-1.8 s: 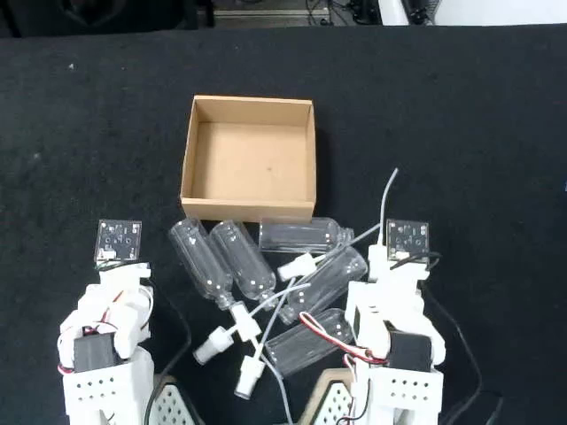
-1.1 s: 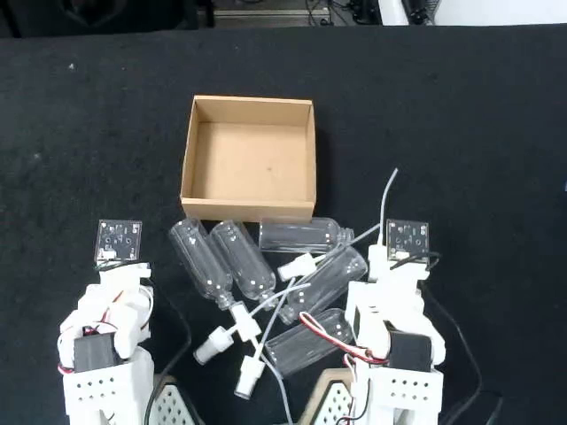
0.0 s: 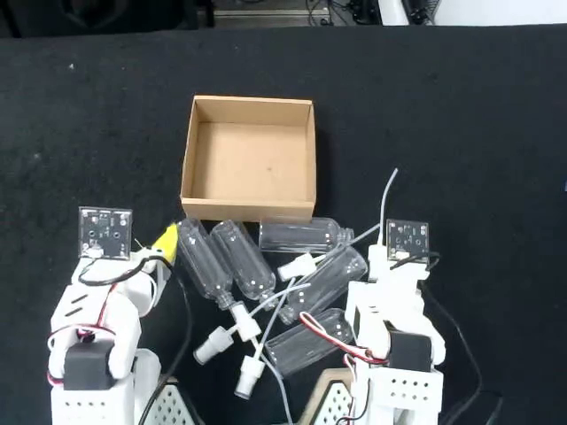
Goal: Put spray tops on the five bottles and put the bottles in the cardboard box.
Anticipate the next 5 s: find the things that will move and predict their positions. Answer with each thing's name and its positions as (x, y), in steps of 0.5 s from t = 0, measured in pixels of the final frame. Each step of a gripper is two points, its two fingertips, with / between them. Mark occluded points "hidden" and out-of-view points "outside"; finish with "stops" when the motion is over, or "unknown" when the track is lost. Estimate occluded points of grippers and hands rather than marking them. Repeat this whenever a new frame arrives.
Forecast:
clear plastic bottle: (202, 263) (202, 263) (198, 262) (165, 276) (146, 283) (148, 279) (150, 280) (153, 285) (145, 286) stops
left gripper: (113, 239)/(175, 224) (131, 239)/(199, 233) (144, 244)/(206, 238) (116, 262)/(164, 245) (107, 260)/(148, 278) (127, 256)/(158, 301) (142, 260)/(166, 308) (141, 265)/(166, 313) (122, 271)/(147, 317) (131, 267)/(158, 304) (139, 265)/(172, 295)

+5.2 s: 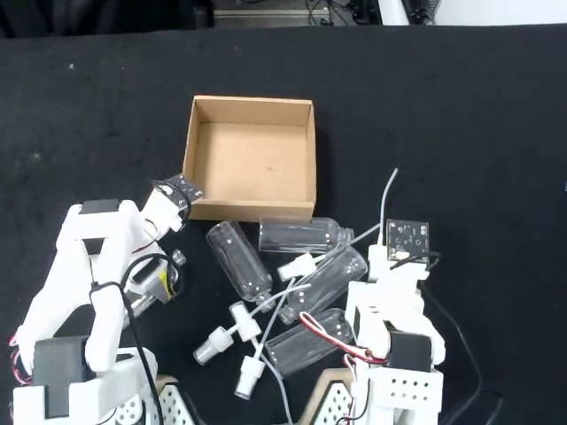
clear plastic bottle: (145, 290) (132, 288) (121, 286) (120, 282) (117, 241) (89, 239) (39, 260) (11, 276) (9, 277) stops
left gripper: (137, 266)/(173, 296) (122, 265)/(161, 293) (108, 265)/(151, 291) (109, 264)/(145, 285) (99, 221)/(142, 221) (65, 226)/(103, 210) outside outside outside outside outside
right gripper: (383, 274)/(394, 274) (383, 274)/(394, 274) (383, 274)/(394, 274) (383, 274)/(394, 274) (383, 255)/(397, 257) (340, 259)/(355, 254) (266, 300)/(269, 281) (226, 333)/(219, 309) (222, 345)/(212, 325) (229, 342)/(219, 326) (278, 281)/(280, 270)

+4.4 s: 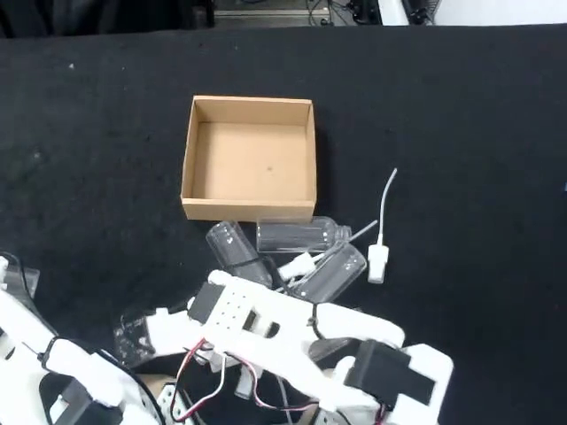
clear plastic bottle: (7, 279) (7, 279) (7, 279) (8, 278) (13, 274) (20, 269) (45, 256) (84, 225) (126, 197) (150, 185) (152, 184)
white spray top with tube: (239, 326) hidden hidden hidden hidden hidden (509, 243) (442, 180) (336, 96) (268, 55) (249, 61)
left gripper: outside outside outside outside outside outside (34, 243)/(73, 212) (63, 222)/(105, 200) (109, 193)/(154, 180) (130, 178)/(178, 167) (132, 177)/(181, 167)
right gripper: (219, 354)/(206, 337) (268, 293)/(268, 282) (317, 232)/(330, 226) (416, 222)/(433, 224) (495, 236)/(511, 246) (493, 238)/(509, 247) (498, 214)/(515, 222) (436, 142)/(460, 144) (325, 62)/(359, 56) (254, 18)/(295, 11) (237, 27)/(279, 19)

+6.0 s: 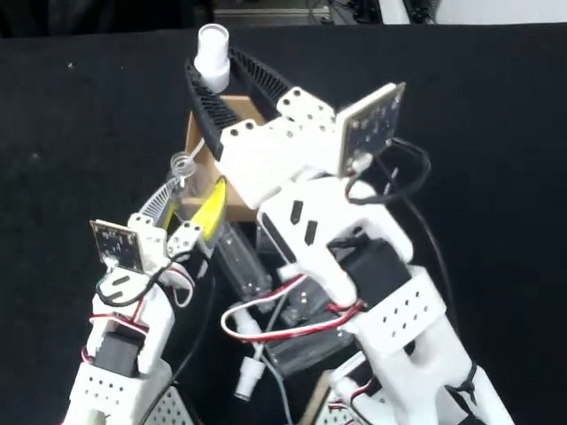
white spray top with tube: (206, 87) (201, 94) (196, 101) (183, 126) (181, 145) (188, 158) (194, 172) stops
clear plastic bottle: (240, 265) (240, 265) (240, 265) (240, 265) (240, 265) (240, 265) (240, 265) (240, 265) (240, 266) (237, 272) (236, 276)
right gripper: (189, 62)/(232, 50) (180, 72)/(222, 54) (172, 81)/(211, 59) (158, 115)/(191, 91) (192, 139)/(223, 120) (259, 153)/(289, 142) (326, 166)/(356, 164) (309, 184)/(340, 177) (307, 182)/(334, 175) (310, 181)/(327, 175) (313, 180)/(324, 175)

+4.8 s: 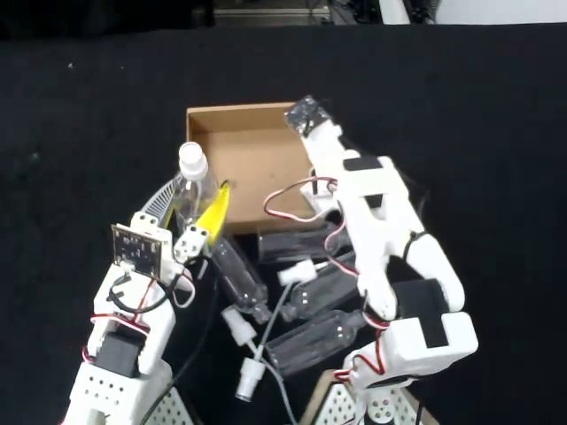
clear plastic bottle: (197, 196) (197, 197) (156, 181) (100, 169) (52, 189) (2, 223) hidden hidden hidden hidden hidden
white spray top with tube: (194, 172) (196, 174) (151, 161) (92, 146) hidden hidden hidden hidden hidden hidden hidden
left gripper: (179, 176)/(226, 182) (180, 179)/(228, 185) (134, 166)/(186, 162) (78, 162)/(128, 148) (38, 189)/(72, 170) (0, 230)/(12, 205) (0, 241)/(2, 213) (0, 245)/(0, 218) (0, 237)/(0, 208) (0, 239)/(0, 212) (0, 240)/(2, 214)
right gripper: (312, 180)/(323, 175) (314, 180)/(325, 175) (310, 180)/(337, 171) (312, 186)/(341, 176) (315, 189)/(341, 182) stops

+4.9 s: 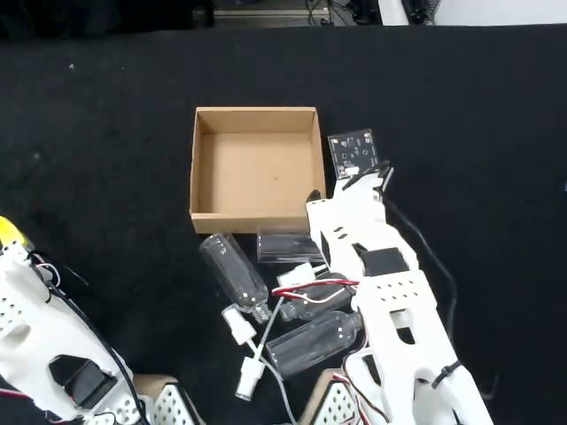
clear plastic bottle: hidden (1, 230) hidden hidden hidden hidden (51, 143) (144, 112) (197, 101) (202, 96) (203, 96)
white spray top with tube: hidden hidden hidden hidden hidden hidden (43, 121) (138, 92) (192, 83) (198, 80) (199, 81)
left gripper: (0, 241)/(0, 215) (0, 235)/(12, 210) (0, 227)/(4, 202) (0, 226)/(0, 200) (0, 231)/(0, 205) (10, 194)/(29, 169) (27, 127)/(77, 106) (123, 90)/(171, 82) (178, 76)/(223, 76) (184, 72)/(228, 72) (185, 71)/(229, 71)

